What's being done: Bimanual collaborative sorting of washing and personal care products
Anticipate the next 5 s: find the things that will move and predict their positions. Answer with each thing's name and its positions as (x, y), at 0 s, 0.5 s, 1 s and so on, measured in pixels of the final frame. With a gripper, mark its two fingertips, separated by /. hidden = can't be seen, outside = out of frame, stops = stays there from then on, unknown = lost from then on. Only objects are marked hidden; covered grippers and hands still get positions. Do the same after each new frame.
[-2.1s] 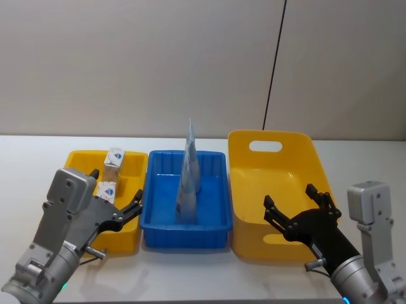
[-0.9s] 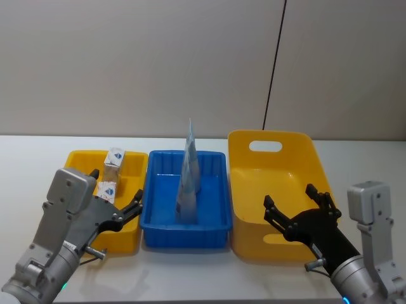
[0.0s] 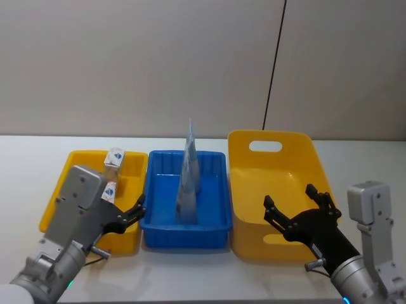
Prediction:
pink patterned soap box: (105, 205) (105, 205) (105, 205) (105, 205) (105, 205) (105, 205) (105, 205) (105, 205) (102, 204) (99, 203) (96, 199)
robot's left gripper: (102, 176)/(142, 197) (99, 186)/(139, 201) (95, 192)/(135, 203) (91, 193)/(130, 205) (85, 194)/(123, 206) (80, 192)/(119, 202) (78, 189)/(117, 196) (82, 191)/(120, 197) (84, 192)/(120, 198) (89, 195)/(110, 198) (89, 193)/(104, 195)

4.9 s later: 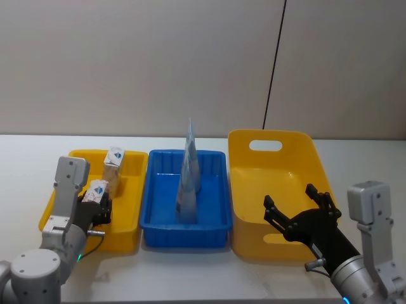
pink patterned soap box: (96, 203) (96, 186) (96, 170) (102, 166) (118, 179) (141, 203) (161, 226) (172, 238) (183, 247) (190, 246) (193, 246)
robot's left gripper: (90, 195)/(104, 197) (87, 175)/(102, 179) (89, 153)/(104, 160) (98, 148)/(112, 158) (115, 159)/(126, 173) (141, 182)/(149, 199) (167, 212)/(171, 230) (178, 223)/(181, 242) (185, 225)/(188, 243) (192, 225)/(195, 243) (196, 224)/(198, 243)

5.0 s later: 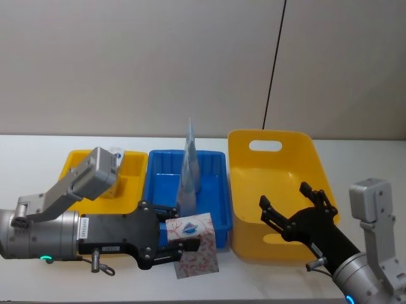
robot's right gripper: (262, 199)/(301, 185) (251, 201)/(286, 181) (242, 212)/(270, 184) (236, 229)/(254, 194) (236, 250)/(241, 208) (236, 265)/(231, 221) (226, 270)/(218, 224) (214, 273)/(206, 226) (199, 275)/(193, 228) (185, 266)/(182, 234) (183, 255)/(182, 237)

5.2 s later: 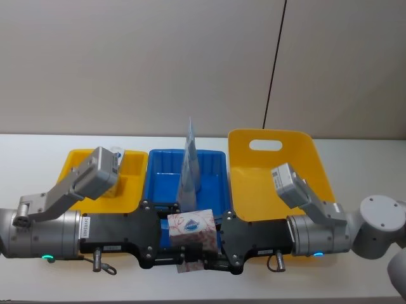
pink patterned soap box: (193, 241) (197, 239) (210, 239) (233, 237) (258, 230) (277, 214) (286, 194) (284, 176) (276, 161) (269, 149) (270, 147)
robot's left gripper: (197, 220)/(201, 247) (195, 211)/(202, 257) stops
robot's right gripper: (183, 253)/(183, 235) (187, 252)/(186, 234) (199, 254)/(198, 236) (222, 248)/(222, 230) (248, 243)/(249, 225) (266, 222)/(269, 207) (275, 200)/(282, 188) (276, 176)/(285, 168) (266, 159)/(277, 153) (259, 152)/(270, 147) (262, 145)/(274, 140)

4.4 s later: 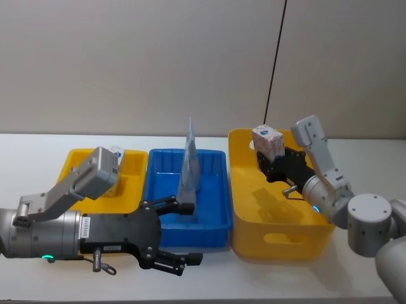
pink patterned soap box: (269, 149) (270, 148) (266, 164) (257, 191) (253, 193) stops
robot's left gripper: (195, 210)/(202, 258) (195, 210)/(201, 258) (195, 210)/(201, 258) (195, 210)/(201, 258) (195, 210)/(201, 258) (195, 210)/(201, 258) (195, 210)/(201, 258) (184, 209)/(192, 256) (156, 210)/(166, 257) (137, 214)/(147, 259) (129, 214)/(139, 258)
robot's right gripper: (259, 153)/(270, 148) (261, 146)/(273, 141) (258, 144)/(280, 135) (253, 142)/(285, 129) (248, 137)/(282, 123) (243, 151)/(279, 135) (236, 167)/(273, 151) (226, 175)/(262, 159) (213, 180)/(249, 164) (204, 186)/(240, 169) (193, 189)/(227, 172)

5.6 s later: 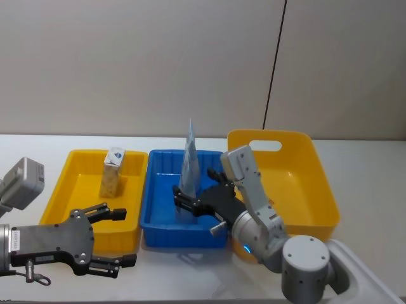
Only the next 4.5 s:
light blue refill pouch: (187, 190) (187, 190) (186, 190) (184, 188) (186, 186) (188, 176) (185, 142) (202, 115) (230, 117) (252, 129)
robot's right gripper: (173, 187)/(206, 169) (164, 184)/(197, 166) (162, 180)/(188, 166) (173, 172)/(184, 167) (186, 169)/(187, 168) (191, 156)/(192, 156) (187, 121)/(188, 120) (210, 90)/(212, 90) (242, 99)/(244, 98) (258, 116)/(260, 116)

